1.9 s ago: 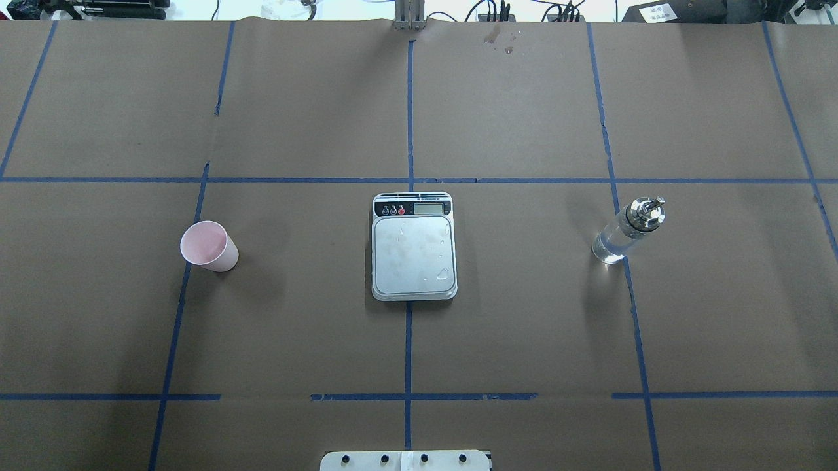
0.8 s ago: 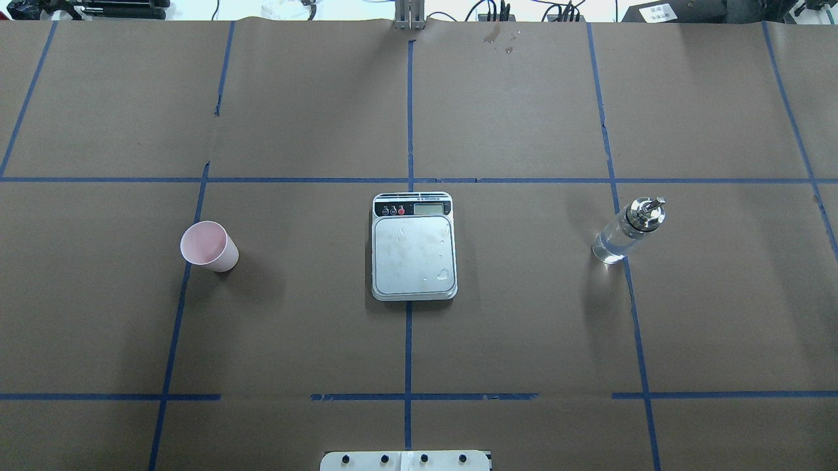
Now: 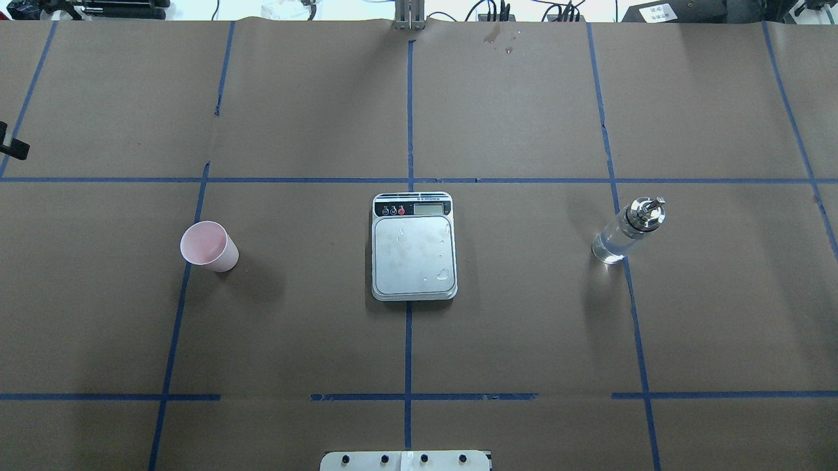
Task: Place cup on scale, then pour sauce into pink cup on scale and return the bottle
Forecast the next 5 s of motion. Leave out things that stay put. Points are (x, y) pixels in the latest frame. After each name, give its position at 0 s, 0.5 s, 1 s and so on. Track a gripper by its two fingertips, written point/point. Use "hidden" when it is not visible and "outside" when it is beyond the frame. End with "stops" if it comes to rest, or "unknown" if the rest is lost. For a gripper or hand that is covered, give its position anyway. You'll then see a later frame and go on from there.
pink cup: (209, 246) (209, 246) (209, 246) (209, 246) (209, 246) (209, 246) (209, 246) (214, 241) (263, 209) (347, 189) (400, 204)
robot's left gripper: outside/(29, 155) (62, 193)/(115, 183) (138, 238)/(189, 222) (159, 245)/(208, 230) (159, 244)/(208, 229) (165, 251)/(210, 238) (181, 249)/(201, 244) (194, 245)/(195, 244) (234, 215)/(236, 214) (331, 185)/(332, 184) (380, 213)/(382, 212)

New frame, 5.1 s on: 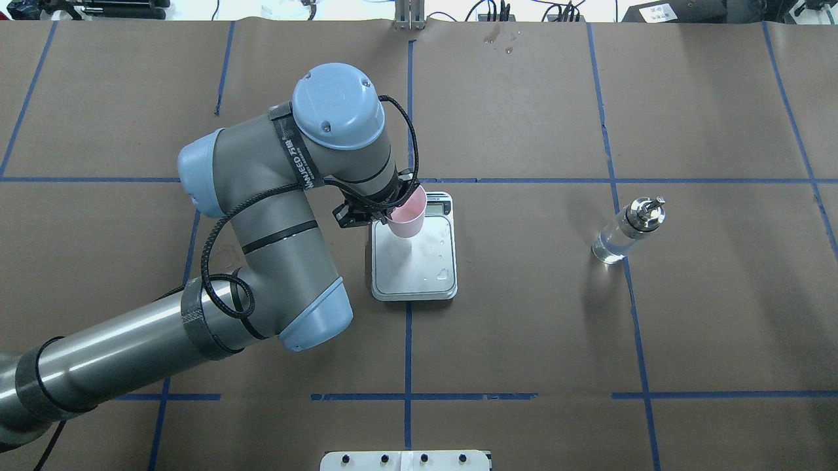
pink cup: (406, 211) (408, 224) (407, 236) stops
robot's left gripper: (383, 218)/(385, 217) (389, 238)/(390, 237) (386, 246)/(389, 245) (358, 254)/(402, 234) (304, 235)/(359, 214) (220, 160)/(282, 145) (155, 116)/(220, 111) (124, 108)/(189, 112) (100, 108)/(165, 117) (30, 89)/(93, 115) outside/(25, 113)
robot's right gripper: outside outside outside (794, 149)/outside (692, 185)/(753, 198) (619, 249)/(682, 259) (634, 266)/(691, 270) (649, 254)/(703, 248) (637, 252)/(686, 243) (630, 249)/(679, 238) (619, 252)/(668, 239)

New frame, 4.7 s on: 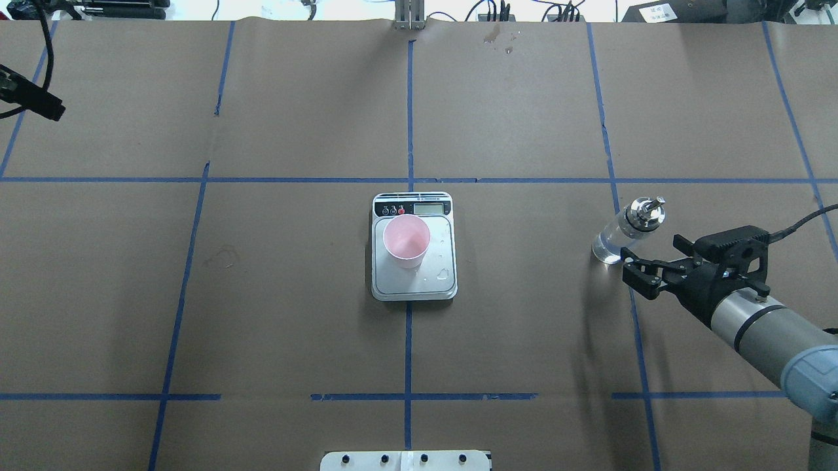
clear glass bottle with metal spout: (627, 232) (627, 232) (627, 232) (627, 232) (627, 232) (626, 228) (624, 224) (620, 222) (608, 201) (596, 180) (584, 159)
robot's left gripper: outside/(59, 113) outside/(9, 115) outside outside outside outside outside outside outside outside outside
robot's right gripper: (624, 251)/(673, 239) (618, 251)/(667, 238) (601, 251)/(649, 237) (603, 244)/(651, 229) (598, 237)/(645, 223) (596, 231)/(642, 217) (590, 228)/(633, 214) (585, 218)/(617, 208) (575, 199)/(609, 189) (562, 177)/(598, 165) (558, 165)/(595, 144)

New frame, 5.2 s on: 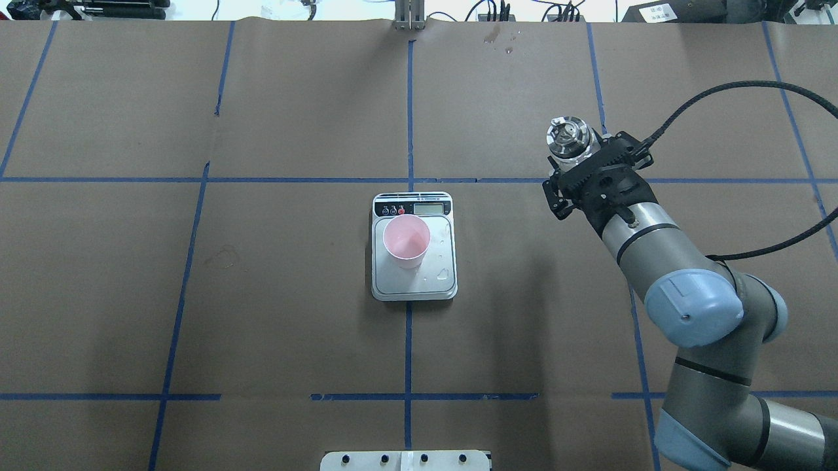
clear glass bottle with metal spout: (576, 153) (553, 156) (531, 160) (521, 179) (511, 196) (504, 192) (507, 185) (507, 183) stops
robot's right gripper: (553, 158)/(588, 134) (535, 152)/(566, 124) (508, 180)/(534, 155) (509, 194)/(530, 171) (504, 189)/(519, 167) (501, 179)/(511, 157) (507, 177)/(513, 155) (509, 176)/(512, 156) (509, 173)/(511, 153) stops

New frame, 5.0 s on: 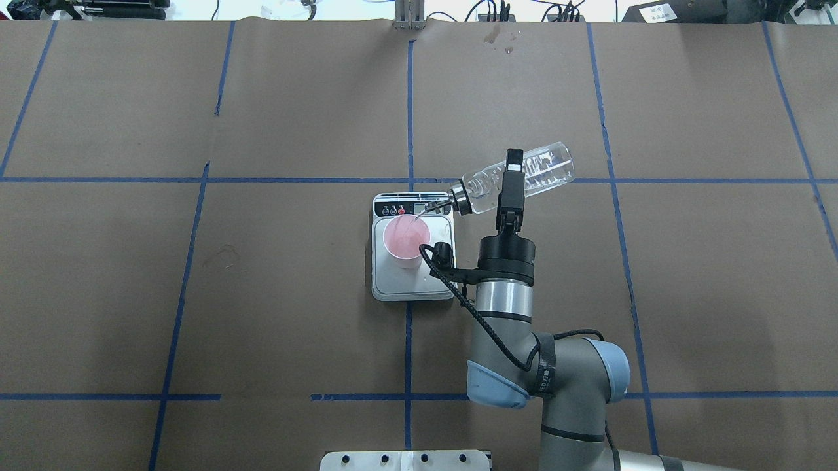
clear glass bottle with metal spout: (511, 179) (509, 180) (505, 182) (505, 184) (504, 187) (502, 188) (498, 186) (496, 188) (508, 195) (588, 179) (620, 173)
robot's right gripper: (512, 169)/(515, 150) (509, 171)/(511, 152) (507, 172)/(510, 154) (504, 174)/(509, 155) (501, 177)/(508, 157) (499, 180)/(511, 160) (491, 177)/(512, 157) (483, 174)/(518, 157) (511, 181)/(549, 168) (569, 170)/(606, 160) (591, 166)/(627, 163)

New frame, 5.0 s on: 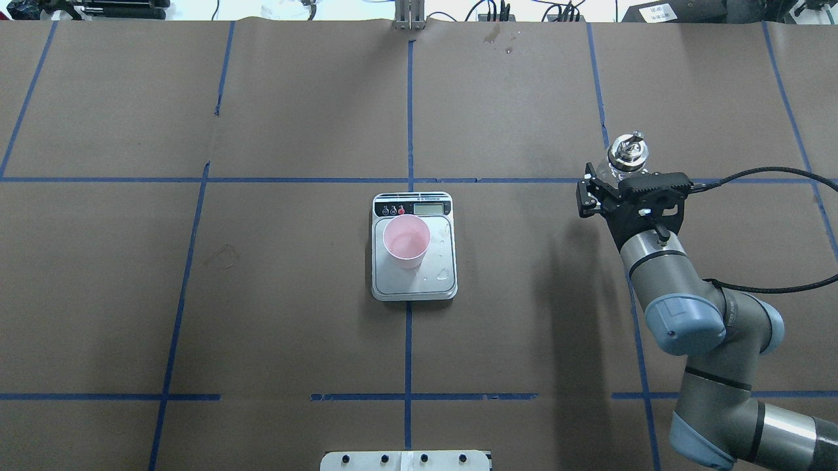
clear glass bottle with metal spout: (619, 173) (631, 173) (641, 183) (642, 187) (640, 188) (638, 194) (638, 195) (639, 198) stops
robot's right gripper: (590, 166)/(627, 162) (607, 169)/(641, 173) (617, 177)/(650, 181) (616, 178)/(649, 181) (615, 182)/(648, 185) (614, 186)/(647, 189) (613, 188)/(646, 191) (614, 192)/(656, 193) (611, 191)/(662, 192) (627, 204)/(679, 204) (626, 234)/(678, 232)

